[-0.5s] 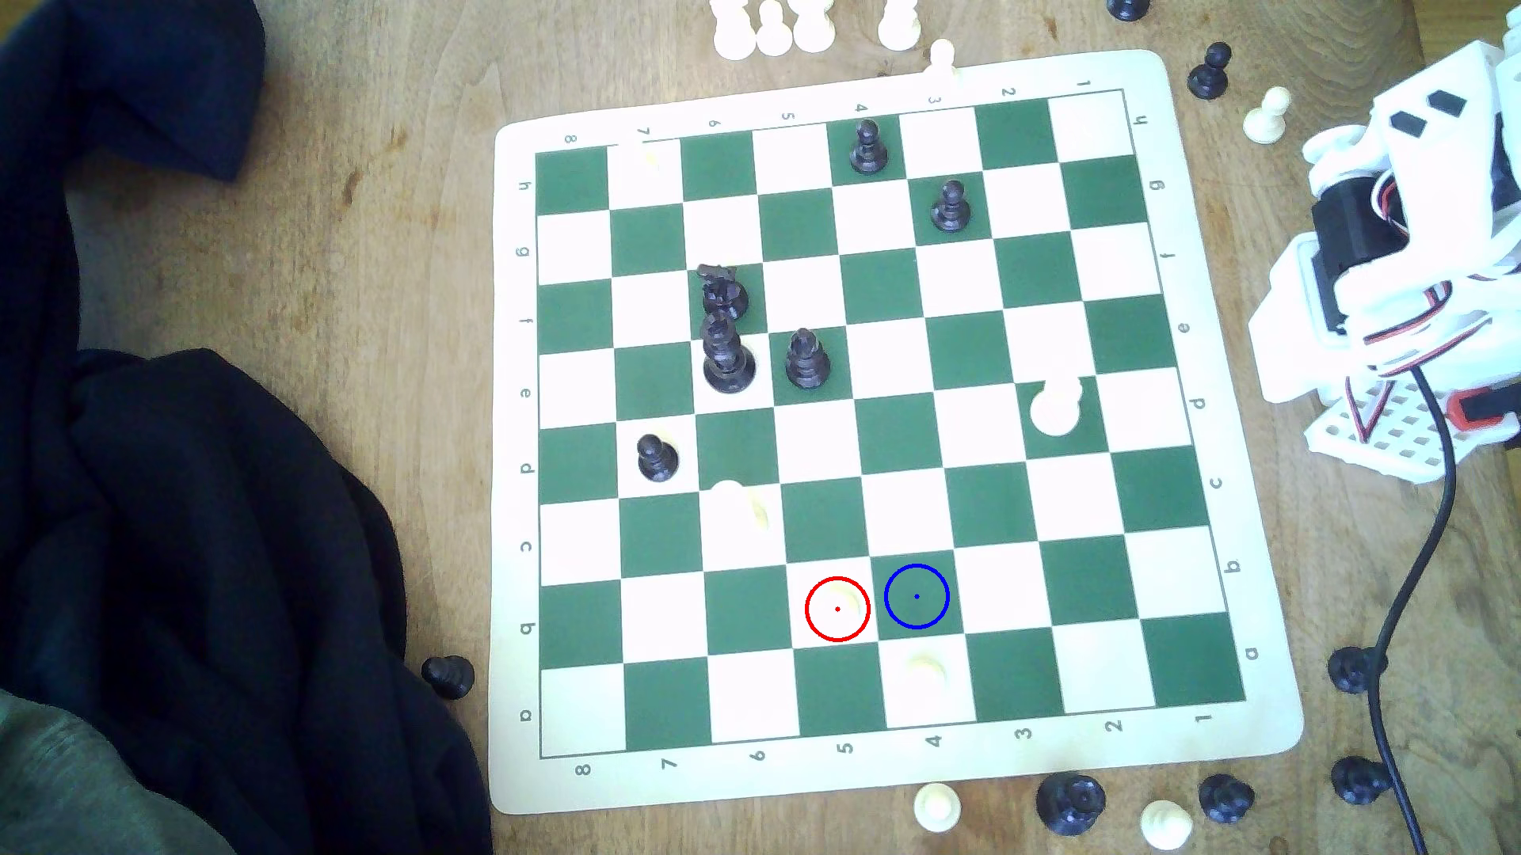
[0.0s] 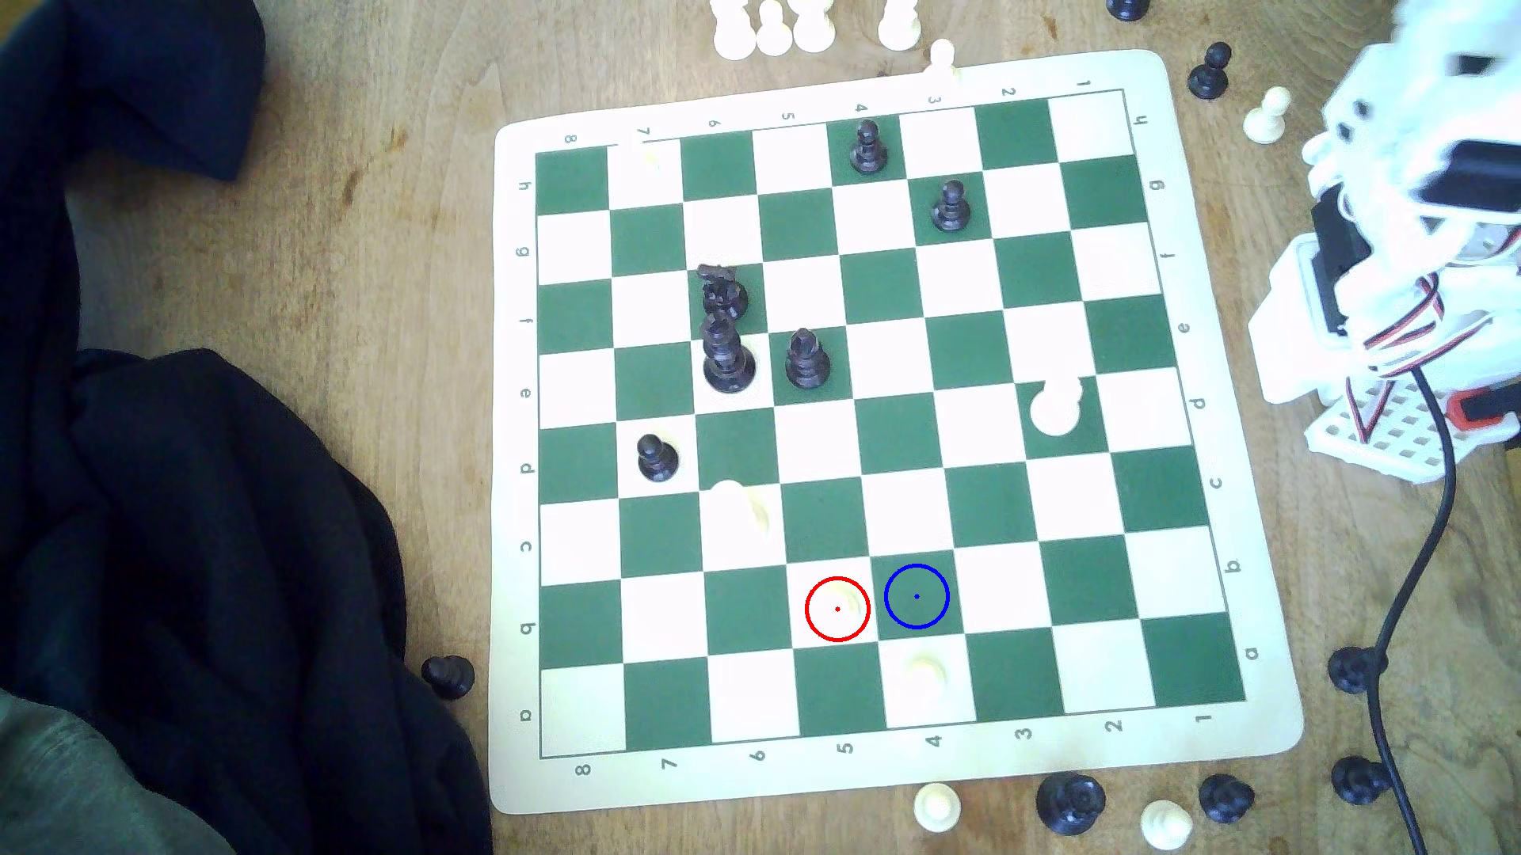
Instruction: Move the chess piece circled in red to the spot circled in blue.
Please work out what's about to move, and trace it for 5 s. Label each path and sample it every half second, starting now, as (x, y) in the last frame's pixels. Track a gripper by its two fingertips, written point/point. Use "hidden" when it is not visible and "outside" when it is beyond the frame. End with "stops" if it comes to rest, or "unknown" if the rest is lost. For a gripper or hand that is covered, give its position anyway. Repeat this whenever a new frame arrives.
white chess pawn: (837, 603) (837, 603) (837, 603) (837, 603) (837, 603) (837, 603) (841, 600) (852, 590) (863, 581) (880, 582) (901, 590)
gripper: outside (937, 151)/(937, 150) (971, 401)/(963, 383) (948, 539)/(926, 505) (869, 595)/(848, 560) (853, 625)/(833, 591) (827, 627)/(811, 596) (826, 635)/(819, 622) (811, 638)/(803, 624) (901, 598)/(892, 585) (905, 622)/(897, 609)

